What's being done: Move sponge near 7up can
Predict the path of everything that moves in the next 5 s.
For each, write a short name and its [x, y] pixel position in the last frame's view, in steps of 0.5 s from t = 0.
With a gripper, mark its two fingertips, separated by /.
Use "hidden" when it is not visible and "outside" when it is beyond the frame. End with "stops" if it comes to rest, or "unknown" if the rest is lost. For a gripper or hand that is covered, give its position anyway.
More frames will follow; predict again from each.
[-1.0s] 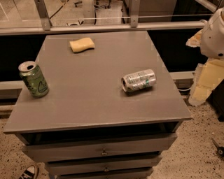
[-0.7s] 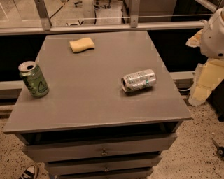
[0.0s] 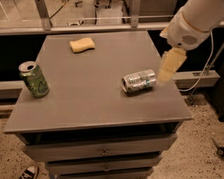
yellow sponge: [82, 45] [82, 45] [82, 45] [82, 45] [82, 45] [82, 45] [82, 45] [83, 43] [85, 41] [91, 40] [100, 45]
robot gripper: [160, 84]/[161, 35] [138, 73]/[143, 29] [131, 70]/[138, 27] [107, 58]/[117, 23] [93, 53]/[105, 25] [84, 52]/[97, 29] [79, 52]/[88, 36] [83, 47]/[87, 38] [86, 44]/[89, 35] [94, 43]/[97, 34] [104, 47]/[106, 37]

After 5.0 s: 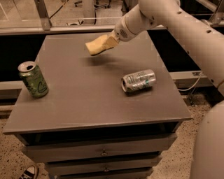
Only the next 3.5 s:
yellow sponge: [100, 45] [111, 55] [117, 61] [122, 63] [126, 66] [127, 68] stops
robot gripper: [104, 47]/[106, 37] [116, 56]/[116, 46] [123, 60]/[123, 51] [128, 63]/[127, 53] [132, 65]/[131, 55] [134, 69]/[135, 46] [137, 69]/[142, 34] [140, 65]/[148, 27]

